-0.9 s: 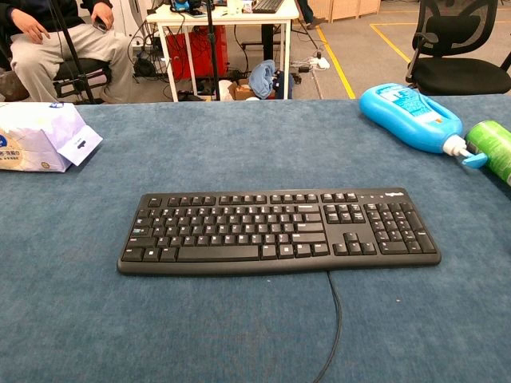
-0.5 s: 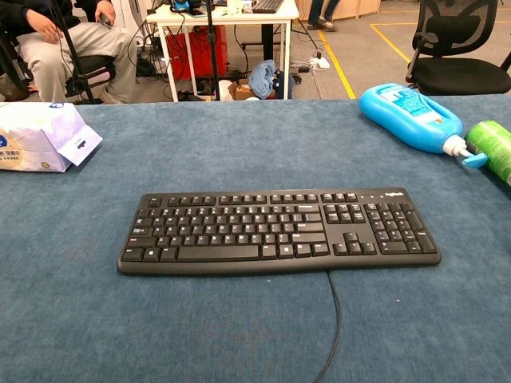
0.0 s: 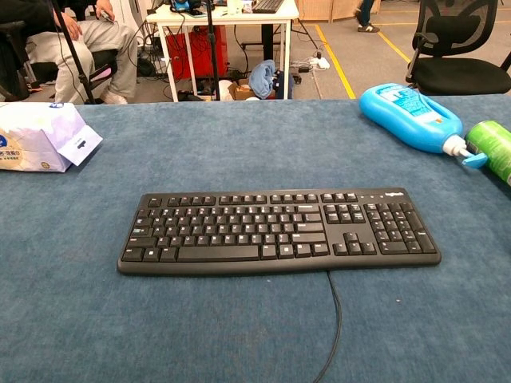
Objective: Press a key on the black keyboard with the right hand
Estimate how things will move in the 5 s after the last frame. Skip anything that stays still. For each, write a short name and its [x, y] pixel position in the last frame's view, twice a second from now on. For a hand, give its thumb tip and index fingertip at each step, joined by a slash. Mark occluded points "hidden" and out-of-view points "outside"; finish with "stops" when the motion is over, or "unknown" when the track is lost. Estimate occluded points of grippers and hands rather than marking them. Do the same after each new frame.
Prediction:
white and black robot hand: outside outside outside [466, 263]/[399, 222] [427, 269]/[369, 231] [414, 279]/[362, 245] [410, 278]/[362, 246] [411, 277]/[363, 247] [412, 281]/[364, 250] [413, 277]/[366, 247] [442, 239]/[391, 200]

